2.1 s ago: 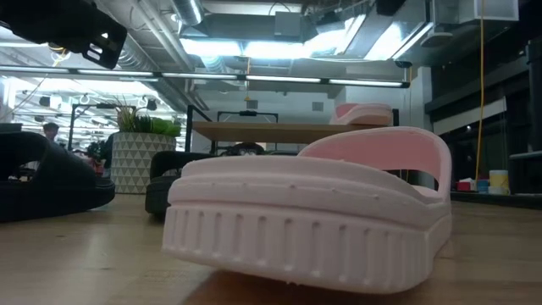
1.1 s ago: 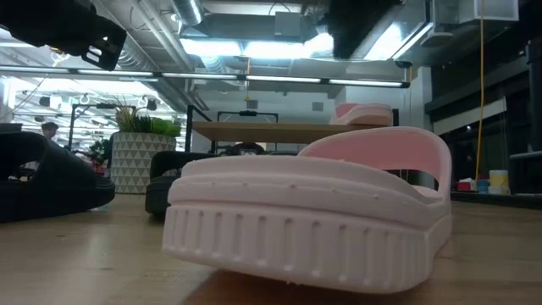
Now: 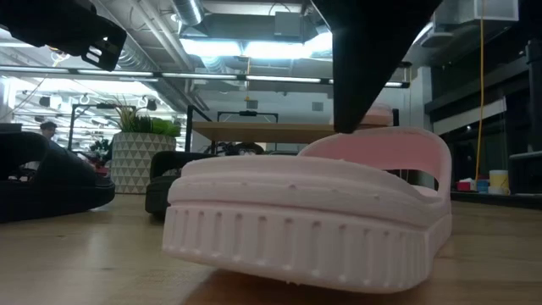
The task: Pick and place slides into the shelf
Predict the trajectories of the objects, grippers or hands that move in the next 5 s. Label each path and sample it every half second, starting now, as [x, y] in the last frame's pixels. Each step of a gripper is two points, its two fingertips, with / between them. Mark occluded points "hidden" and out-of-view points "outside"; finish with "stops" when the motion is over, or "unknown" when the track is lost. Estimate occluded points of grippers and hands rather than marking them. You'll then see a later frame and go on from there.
pink slide sandal: [317, 213] [317, 213] [318, 190] [319, 168] [324, 142] [333, 109] [343, 76] [324, 72] [363, 133] [357, 208] [375, 211]
robot's left gripper: [107, 30]/[107, 30] [107, 30]/[107, 30] [106, 33]/[106, 33] [106, 37]/[106, 37] [106, 37]/[106, 37] [106, 38]/[106, 38] stops
robot's right gripper: [347, 142]/[350, 130] [359, 148]/[361, 133] [373, 189]/[372, 166] [370, 183]/[369, 169] [370, 175]/[370, 173] [361, 145]/[361, 144] [352, 107]/[352, 107] [338, 111]/[338, 111] [374, 168]/[374, 166] [377, 191]/[371, 176] [352, 170]/[349, 151]

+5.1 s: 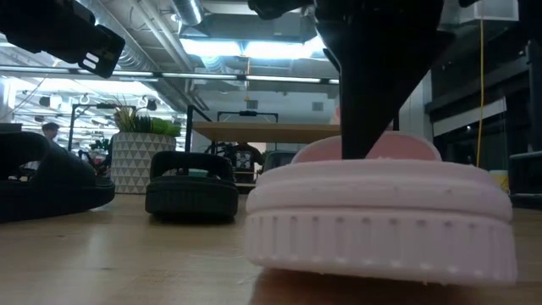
pink slide sandal: [379, 212] [373, 208] [368, 204] [363, 198] [363, 184] [334, 97] [317, 55] [305, 28] [301, 25] [306, 36] [312, 47]
robot's left gripper: [105, 42]/[105, 42] [105, 42]/[105, 42] [105, 42]/[105, 42] [105, 42]/[105, 42] [105, 42]/[105, 42] [104, 42]/[104, 42] [104, 45]/[104, 45] [104, 44]/[104, 44] [117, 48]/[117, 48] [117, 49]/[117, 49] [112, 58]/[112, 58]
robot's right gripper: [353, 170]/[349, 151] [366, 165]/[359, 148] [356, 163]/[354, 151] [355, 158]/[354, 156] [354, 157]/[354, 156] [324, 104]/[324, 103] [310, 44]/[310, 44] outside [299, 10]/[299, 9] [293, 31]/[293, 31] [307, 36]/[307, 36]

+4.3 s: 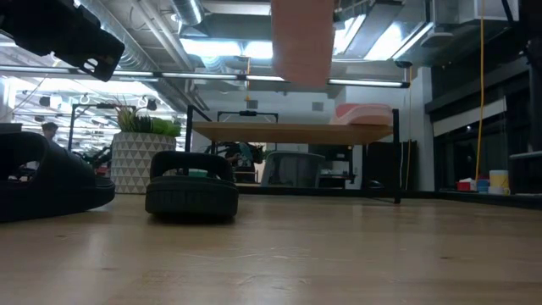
pink slide sandal: [303, 32] [309, 43] [316, 53] [322, 64] [321, 74] [319, 84] [315, 97] [318, 100] [318, 102] stops
robot's left gripper: [117, 48]/[117, 48] [113, 54]/[113, 54] [115, 56]/[115, 56] [120, 59]/[120, 59] [122, 60]/[122, 60] [131, 63]/[131, 63] stops
robot's right gripper: [302, 24]/[302, 24] [293, 38]/[293, 39] [317, 42]/[317, 42] [314, 54]/[314, 54] [309, 59]/[309, 59] [311, 69]/[311, 69] [307, 84]/[307, 84] [311, 86]/[311, 85] [311, 87]/[311, 87] [310, 98]/[310, 97] [309, 98]/[309, 97]

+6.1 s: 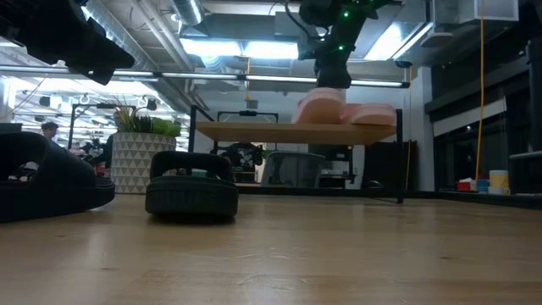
robot's left gripper: [131, 63]/[131, 63] [131, 63]/[131, 63] [130, 62]/[130, 62] [130, 62]/[130, 62] [130, 62]/[130, 62] [130, 62]/[130, 62] [130, 62]/[130, 62] [131, 62]/[131, 62] [133, 53]/[133, 53] [143, 17]/[143, 17] outside
robot's right gripper: [312, 99]/[311, 98] [310, 104]/[310, 103] [311, 105]/[310, 102] [306, 98]/[306, 95] [309, 98]/[309, 95] [307, 94]/[306, 91] [308, 64]/[308, 64] [326, 17]/[326, 17] [353, 45]/[352, 46] [393, 46]/[391, 47] [406, 45]/[404, 46]

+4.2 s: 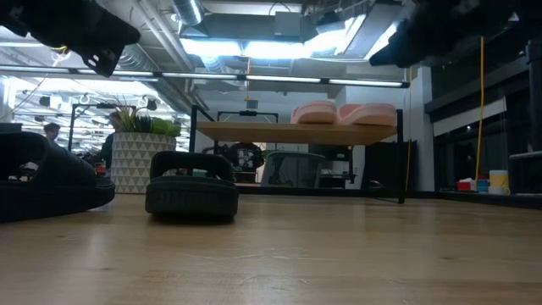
robot's left gripper: [137, 37]/[137, 37] [152, 5]/[152, 5] outside [190, 30]/[190, 30] [199, 71]/[199, 71] [201, 86]/[201, 86] [202, 85]/[202, 85] [202, 107]/[201, 109] [199, 141]/[198, 148] [199, 146]/[200, 153] [198, 148]/[197, 155]
robot's right gripper: [369, 59]/[368, 59] [404, 45]/[402, 46] [410, 53]/[408, 55] [414, 45]/[412, 47] [414, 46]/[412, 48] [415, 55]/[413, 57] stops

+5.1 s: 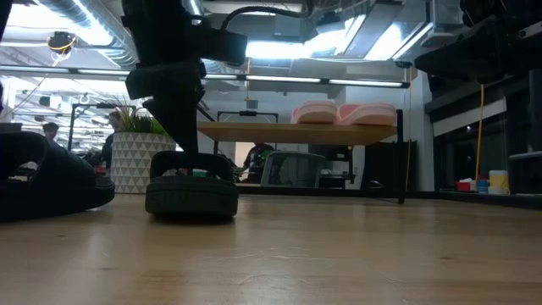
black slide sandal: [191, 186] [191, 186] [193, 183] [194, 184] [194, 183] [193, 182] [197, 165] [210, 131] [225, 97] [240, 64] [247, 53]
robot's left gripper: [197, 149]/[196, 156] [193, 155]/[192, 161] [199, 156]/[199, 162] [199, 156]/[199, 161] [198, 158]/[198, 158] [198, 158]/[198, 158] [198, 147]/[198, 147] [208, 111]/[208, 111] [224, 66]/[224, 66] [244, 20]/[244, 20] [241, 37]/[241, 37]

